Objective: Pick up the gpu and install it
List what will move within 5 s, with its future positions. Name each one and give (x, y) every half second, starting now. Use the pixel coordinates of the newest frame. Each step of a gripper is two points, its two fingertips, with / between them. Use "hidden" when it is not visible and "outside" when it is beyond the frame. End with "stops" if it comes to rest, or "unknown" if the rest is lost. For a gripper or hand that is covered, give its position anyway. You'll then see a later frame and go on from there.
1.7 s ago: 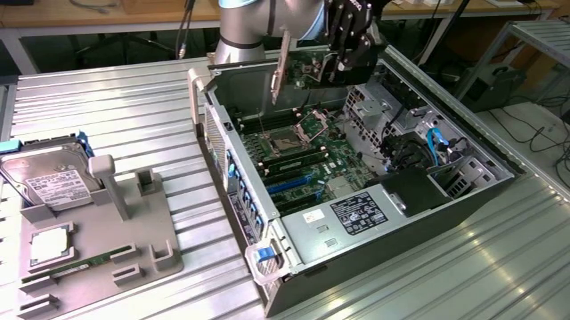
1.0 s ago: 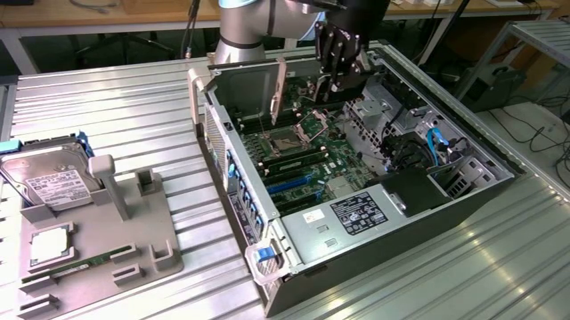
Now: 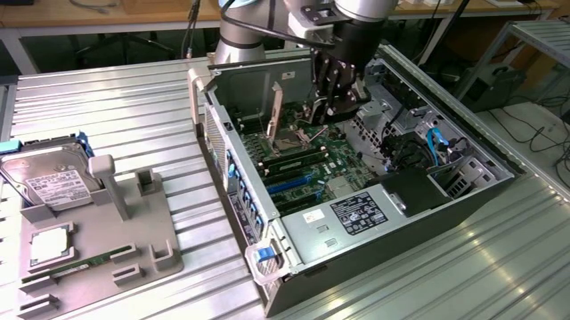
graphics card with metal bracket: (313, 112) (312, 116) (311, 121) (309, 125) (308, 129) (306, 135) (305, 140) (305, 143) (305, 147) (305, 151) (302, 153)
gripper: (320, 114)/(325, 121) (318, 117)/(324, 125) (318, 122)/(324, 129) (315, 127)/(320, 134) (315, 131)/(319, 139) (315, 137)/(319, 144) (310, 141)/(315, 149) (310, 144)/(315, 152) (309, 148)/(314, 155) (311, 154)/(315, 161) (307, 157)/(311, 165)

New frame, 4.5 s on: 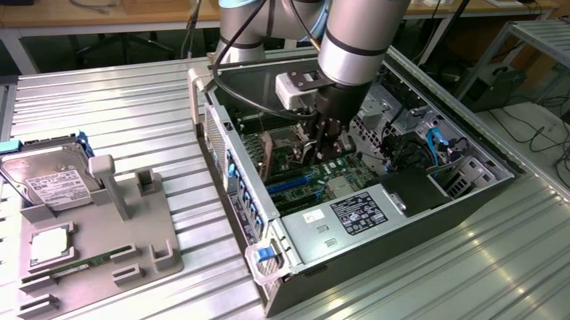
graphics card with metal bracket: (305, 151) (302, 153) (300, 155) (298, 157) (296, 159) (293, 162) (291, 163) (290, 165) (288, 167) stops
gripper: (311, 154)/(315, 161) (307, 157)/(311, 165) (303, 160)/(308, 167) (303, 160)/(307, 168) (302, 161)/(306, 169) (299, 163)/(304, 171) (298, 165)/(302, 172) (296, 167)/(300, 175) (294, 169)/(299, 177) stops

